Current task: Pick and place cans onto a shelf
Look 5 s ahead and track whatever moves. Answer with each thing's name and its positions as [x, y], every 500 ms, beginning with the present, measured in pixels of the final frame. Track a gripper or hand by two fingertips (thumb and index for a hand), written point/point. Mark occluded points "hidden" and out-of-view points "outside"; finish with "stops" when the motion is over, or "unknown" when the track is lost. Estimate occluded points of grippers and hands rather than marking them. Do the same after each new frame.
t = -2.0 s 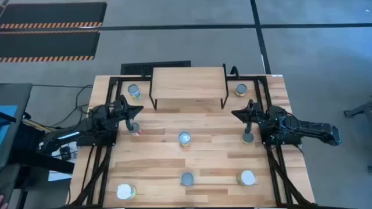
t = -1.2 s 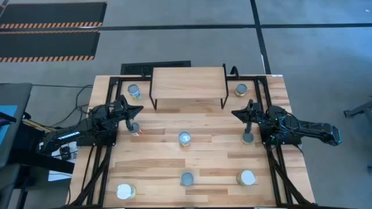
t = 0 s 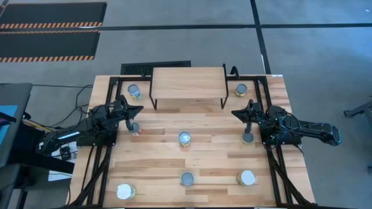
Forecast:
small can with green and red label: [184, 139] [184, 139] [184, 139] [184, 139] [184, 139] [184, 139] [184, 139] hidden hidden hidden [213, 65]
robot's right gripper: [231, 112]/[232, 112] [232, 110]/[233, 109] [234, 114]/[234, 114] [223, 129]/[223, 129] [203, 136]/[203, 136] [188, 144]/[188, 142] [184, 146]/[183, 140] [187, 139]/[186, 138] [182, 114]/[182, 114] [205, 70]/[206, 70] [210, 63]/[211, 62]

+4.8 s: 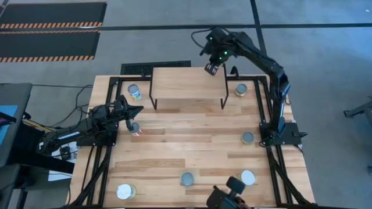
robot's right gripper: [211, 63]/[211, 63] [208, 66]/[208, 65] [206, 66]/[207, 65] [204, 68]/[207, 65] [203, 72]/[203, 72] [203, 90]/[203, 90] [212, 105]/[212, 105] [223, 108]/[223, 108] [233, 107]/[233, 107] [234, 107]/[234, 107] [233, 110]/[233, 110]

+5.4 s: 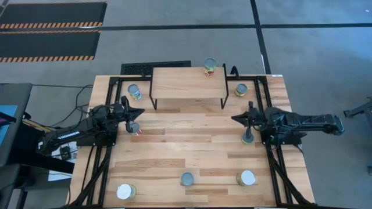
large can with yellow-green label: [246, 178] [246, 178] [246, 178] [246, 178] [246, 178] [246, 180] [246, 181] [246, 180] [243, 180] [231, 170] [210, 140]
robot's right gripper: [231, 118]/[231, 118] [232, 138]/[232, 137] [244, 161]/[245, 157] [247, 171]/[247, 165] [246, 174]/[246, 168] [247, 175]/[247, 170] [246, 175]/[246, 170] [245, 176]/[245, 171] [245, 175]/[245, 173] [234, 166]/[234, 166] [212, 129]/[212, 129]

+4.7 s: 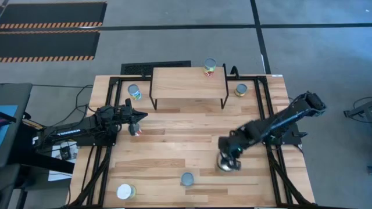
large can with yellow-green label: [224, 163] [203, 129] [199, 126] [200, 126] [201, 126] hidden hidden hidden hidden [196, 124] [187, 95]
robot's right gripper: [227, 156]/[227, 156] [208, 124]/[208, 124] [199, 120]/[200, 118] [202, 130]/[202, 129] [201, 134]/[200, 128] [200, 132]/[200, 129] [200, 130]/[200, 130] [200, 132]/[199, 127] [200, 130]/[200, 128] [198, 130]/[198, 130] [188, 101]/[188, 101]

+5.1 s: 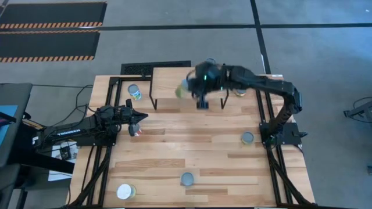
large can with yellow-green label: [184, 88] [192, 71] [194, 71] [196, 71] [196, 70] [195, 69] stops
hand on the right: outside outside [222, 208]/[220, 203] [223, 208]/[220, 202] [226, 208]/[224, 203] [225, 206]/[223, 201] [220, 202]/[220, 196] [216, 199]/[216, 192] [218, 201]/[218, 194] [220, 204]/[220, 197] outside
robot's right gripper: [189, 91]/[189, 91] [194, 73]/[194, 73] [196, 70]/[196, 70] [195, 71]/[196, 68] [203, 72]/[203, 71] [198, 72]/[198, 71] [191, 64]/[191, 63] [192, 62]/[192, 61] [193, 62]/[193, 62] [193, 63]/[193, 63] [199, 89]/[199, 89]

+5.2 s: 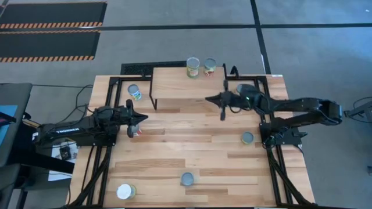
can with red and white label: [135, 129] [135, 129] [135, 129] hidden hidden hidden [173, 105] [178, 77] [179, 70] stops
robot's left gripper: [148, 117]/[148, 117] [153, 117]/[153, 117] [150, 127]/[150, 128] [137, 130]/[139, 134] [137, 130]/[140, 136] [150, 138]/[150, 138] [172, 101]/[172, 102] [178, 78]/[178, 79] [178, 74]/[179, 74] [180, 73]/[180, 74] [178, 70]/[179, 71]
robot's right gripper: [205, 99]/[205, 99] [216, 104]/[216, 104] [219, 104]/[219, 103] stops

